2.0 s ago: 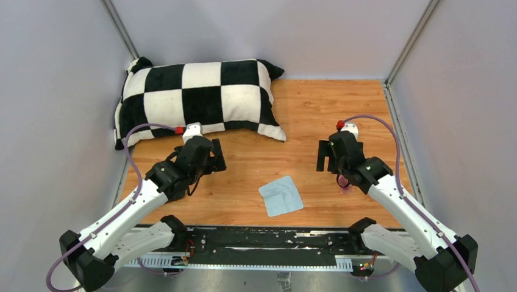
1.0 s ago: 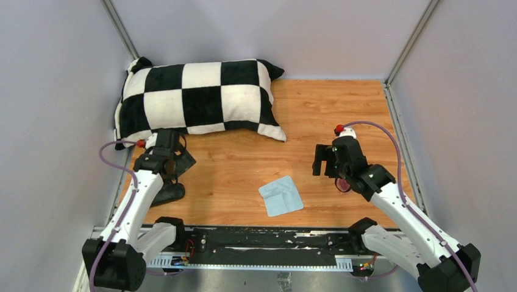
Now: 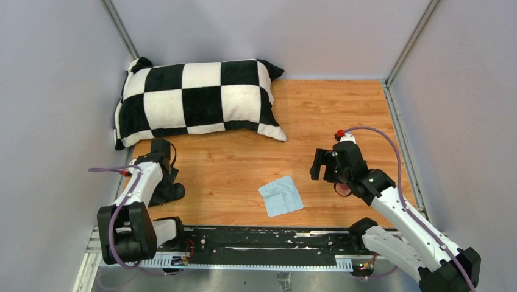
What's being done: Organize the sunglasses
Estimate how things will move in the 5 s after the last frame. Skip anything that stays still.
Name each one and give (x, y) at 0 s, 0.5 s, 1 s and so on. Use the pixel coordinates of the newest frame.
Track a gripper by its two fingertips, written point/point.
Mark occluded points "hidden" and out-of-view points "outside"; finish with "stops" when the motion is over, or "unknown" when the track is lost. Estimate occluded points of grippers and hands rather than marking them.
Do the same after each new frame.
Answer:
black glasses case: (166, 195) (171, 188) (201, 173) (234, 177) (234, 177) (234, 176) (239, 173) (252, 170) (229, 167) (225, 177) (230, 176)
robot's left gripper: (160, 202)/(170, 182) (165, 197)/(173, 182) (190, 180)/(203, 172) (225, 180)/(241, 181) (221, 171)/(244, 175) (222, 177)/(243, 179) (232, 174)/(246, 175) (253, 172)/(262, 175) (227, 165)/(241, 163) (213, 180)/(234, 174) (223, 186)/(244, 180)
robot's right gripper: (311, 170)/(333, 172) (311, 173)/(332, 175) (311, 171)/(332, 173) (308, 171)/(329, 171) (307, 171)/(327, 171) (308, 174)/(328, 174) (310, 177)/(330, 177) (290, 168)/(303, 169) (286, 168)/(299, 170) (290, 174)/(304, 176) (291, 174)/(305, 177)

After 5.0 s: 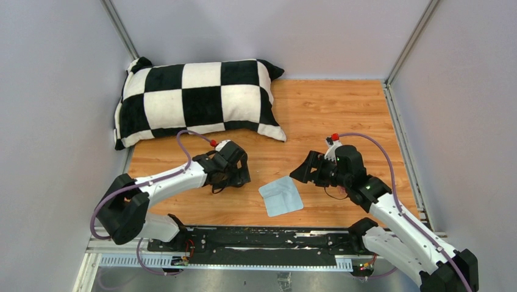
black glasses case: (230, 176) (226, 176) (226, 176) (226, 176) (230, 174) (256, 159) (276, 154) (278, 147) stops
robot's left gripper: (226, 185)/(248, 179) (225, 161)/(249, 162) (216, 170)/(239, 174) (217, 175)/(235, 178) (224, 173)/(239, 175) (251, 161)/(264, 162) (272, 157)/(282, 154) (276, 151)/(283, 147) (277, 150)/(284, 145) (277, 149)/(281, 142) (275, 153)/(280, 146)
robot's right gripper: (291, 174)/(305, 177) (292, 175)/(306, 178) (293, 176)/(306, 179) (293, 177)/(307, 180) (292, 178)/(306, 181) (284, 154)/(293, 159) (280, 139)/(282, 146) (284, 136)/(283, 143) (285, 134)/(283, 138) (285, 133)/(284, 138) (284, 138)/(285, 141)

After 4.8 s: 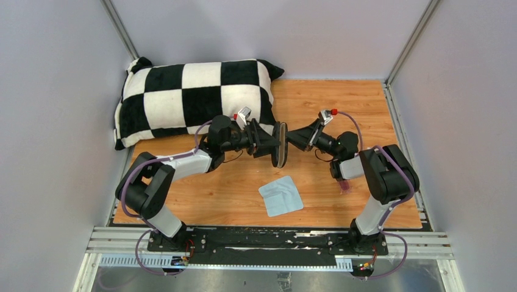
black glasses case: (279, 144) (277, 149) (274, 153) (275, 154) (277, 154) (278, 156) (289, 159) (300, 158) (300, 151) stops
robot's left gripper: (277, 150)/(281, 143) (273, 154)/(279, 148) (271, 158)/(277, 151) (269, 158)/(276, 151) (271, 155)/(277, 149) (271, 157)/(277, 152) (266, 158)/(276, 153) (248, 155)/(263, 153) (239, 169)/(255, 166) (228, 177)/(246, 176) (234, 200)/(254, 200)
robot's right gripper: (285, 135)/(284, 138) (282, 139)/(285, 141) (277, 143)/(283, 145) (280, 152)/(287, 153) (279, 161)/(284, 162) (283, 162)/(283, 162) (300, 166)/(300, 166) (311, 165)/(311, 165) (309, 156)/(313, 159) (306, 151)/(319, 156) (302, 201)/(312, 202)

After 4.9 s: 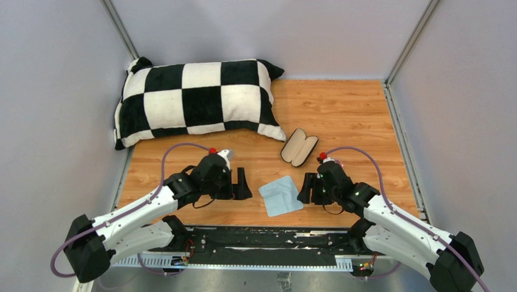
robot's left gripper: (232, 194)/(252, 194) (237, 195)/(251, 194) (253, 189)/(261, 189) (259, 187)/(263, 187) (262, 178)/(262, 178) (254, 175)/(261, 176) (250, 176)/(258, 176) (255, 175)/(258, 175) (256, 175)/(262, 175) (257, 179)/(262, 179) (258, 181)/(259, 181)
robot's right gripper: (299, 197)/(311, 197) (300, 201)/(304, 202) (304, 203)/(305, 203) (303, 203)/(305, 204) (307, 204)/(312, 205) (303, 195)/(309, 195) (288, 180)/(295, 180) (288, 176)/(294, 175) (287, 174)/(291, 174) stops

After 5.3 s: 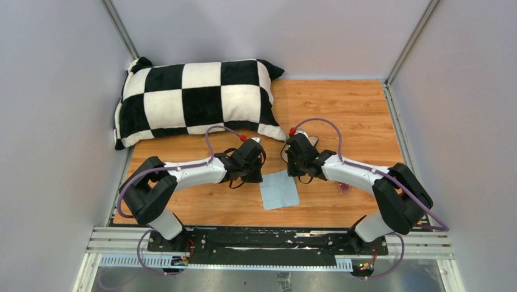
robot's left gripper: (262, 180)/(262, 180) (254, 177)/(262, 178) (260, 176)/(261, 176) (262, 177)/(262, 177) (263, 177)/(263, 177) (264, 181)/(264, 181) (265, 186)/(265, 186) (265, 192)/(265, 192) stops
robot's right gripper: (289, 171)/(289, 171) (289, 171)/(289, 171) (289, 173)/(289, 173) (289, 173)/(289, 173) (290, 172)/(290, 172) (293, 176)/(293, 176) (296, 182)/(296, 182) (297, 188)/(297, 188) (297, 191)/(297, 191) (297, 193)/(297, 193) (297, 196)/(297, 196)

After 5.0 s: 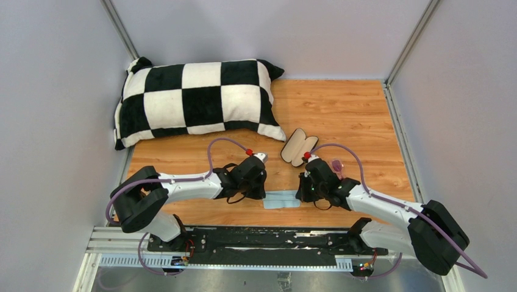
robot's left gripper: (265, 195)/(265, 195) (266, 197)/(266, 197) (266, 199)/(266, 199) (261, 194)/(269, 195) (269, 192)/(275, 192) (270, 193)/(276, 193) (270, 193)/(276, 193) (269, 193)/(275, 194) (267, 194)/(273, 195) (264, 194)/(270, 195) (259, 181)/(267, 182)
robot's right gripper: (297, 196)/(297, 196) (297, 194)/(297, 194) (298, 197)/(298, 197) (293, 193)/(298, 192) (285, 194)/(289, 193) (283, 195)/(287, 195) (284, 203)/(288, 202) (289, 206)/(293, 204) (274, 206)/(281, 203) (275, 213)/(281, 209) (302, 198)/(311, 198)

